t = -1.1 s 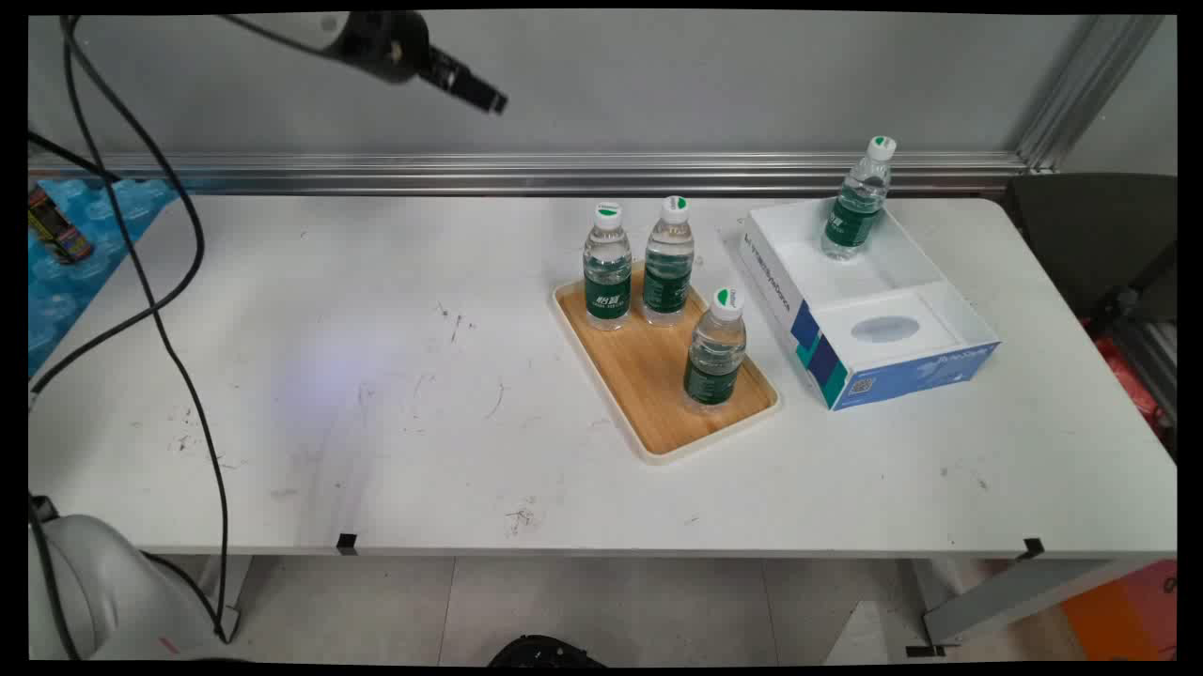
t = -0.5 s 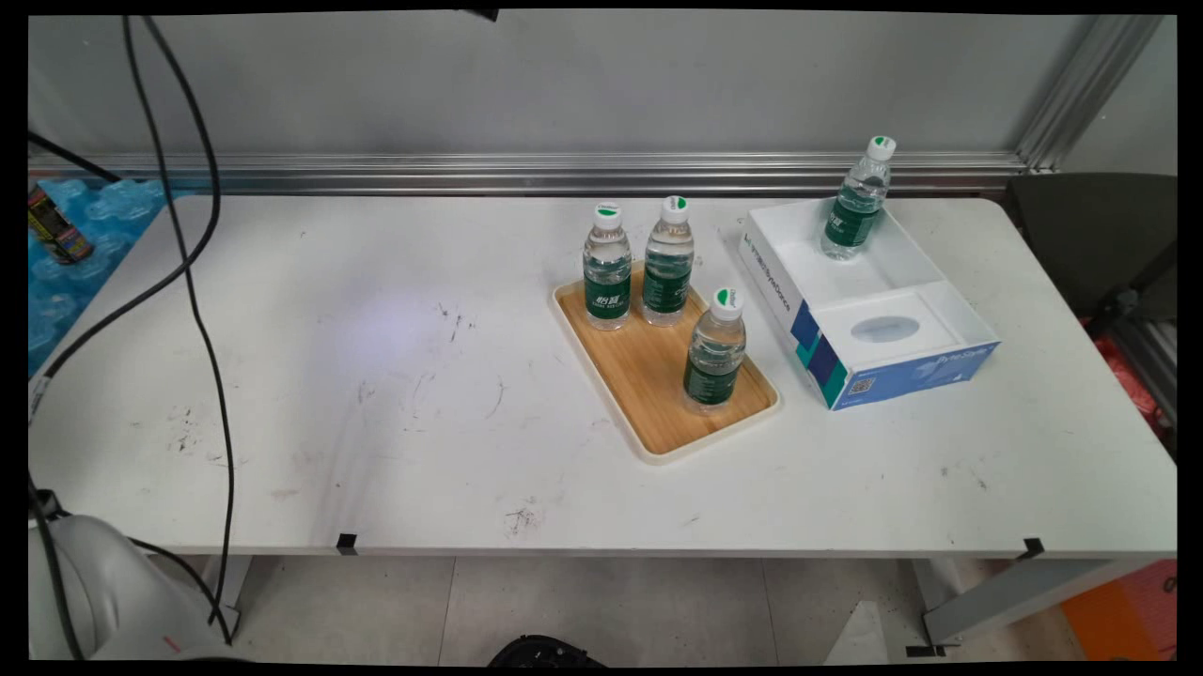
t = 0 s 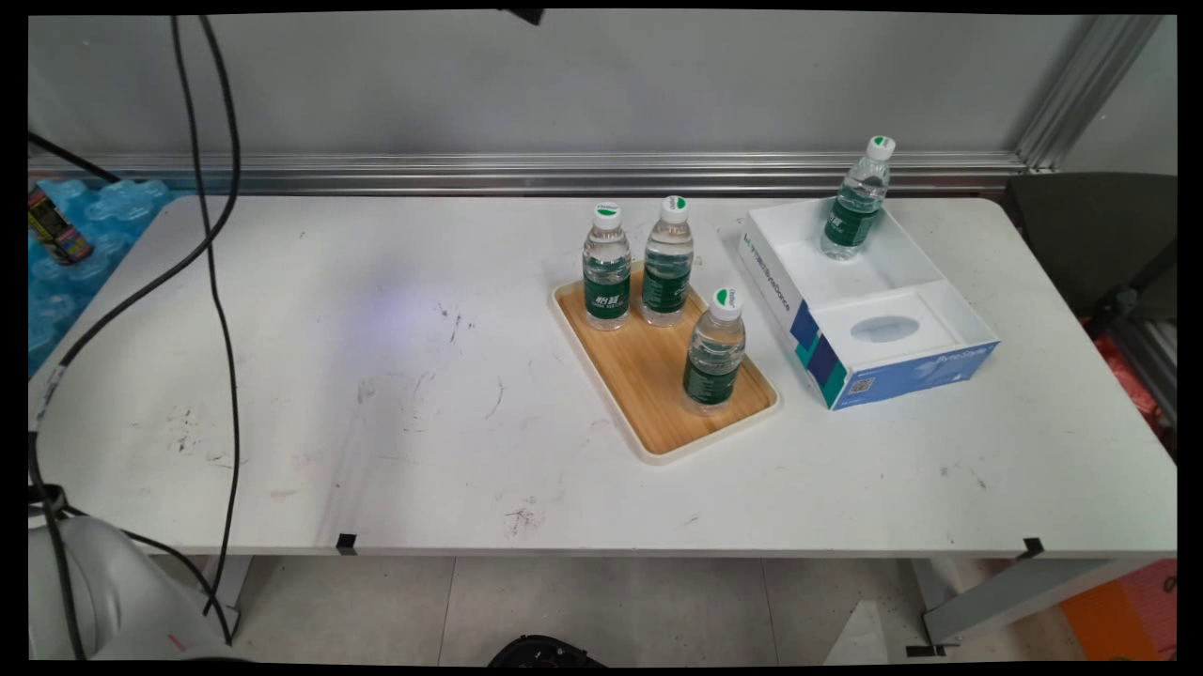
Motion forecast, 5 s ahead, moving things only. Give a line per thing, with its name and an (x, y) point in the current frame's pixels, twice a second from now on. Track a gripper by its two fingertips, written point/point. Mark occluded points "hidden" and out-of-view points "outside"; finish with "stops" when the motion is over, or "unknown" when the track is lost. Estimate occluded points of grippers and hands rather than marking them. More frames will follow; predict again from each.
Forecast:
clear water bottle with green label: (857, 201) (857, 201) (857, 201) (857, 201) (857, 201) (857, 201) (857, 201) (857, 201) (864, 193) (874, 182) (885, 154)
black robot gripper: (536, 23)/(539, 9) (614, 64)/(624, 53) (688, 106)/(703, 97) (747, 158)/(761, 150) (798, 200)/(808, 191) (832, 220)/(835, 202) (853, 228)/(853, 205) (862, 228)/(861, 206) (869, 218)/(867, 199) (876, 204)/(874, 189) (885, 175)/(884, 162)

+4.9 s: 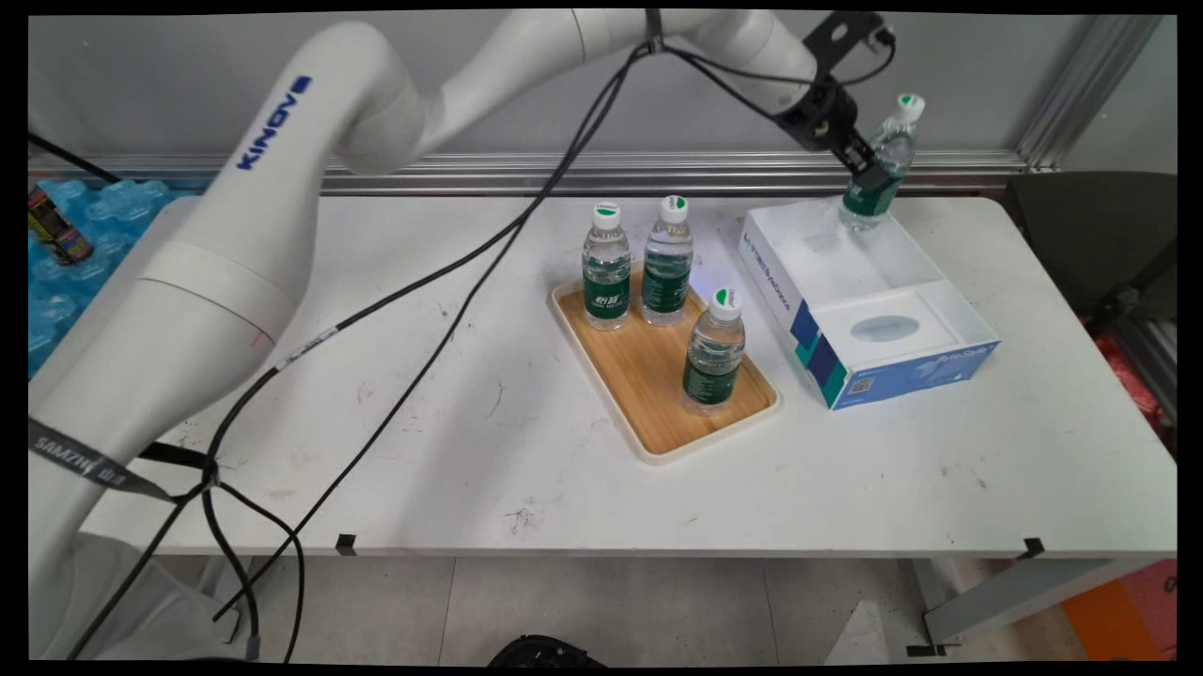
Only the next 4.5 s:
clear water bottle with green label: (882, 167) (891, 119) (863, 98) (773, 131) (683, 165) (630, 209) (601, 259) (617, 284) (633, 308) (643, 325)
black robot gripper: (882, 188)/(882, 175) (891, 141)/(890, 128) (867, 115)/(868, 100) (772, 154)/(778, 138) (677, 193)/(687, 176) (619, 237)/(633, 220) (586, 285)/(603, 269) (602, 309)/(617, 291) (617, 333)/(630, 314) (628, 349)/(639, 329)

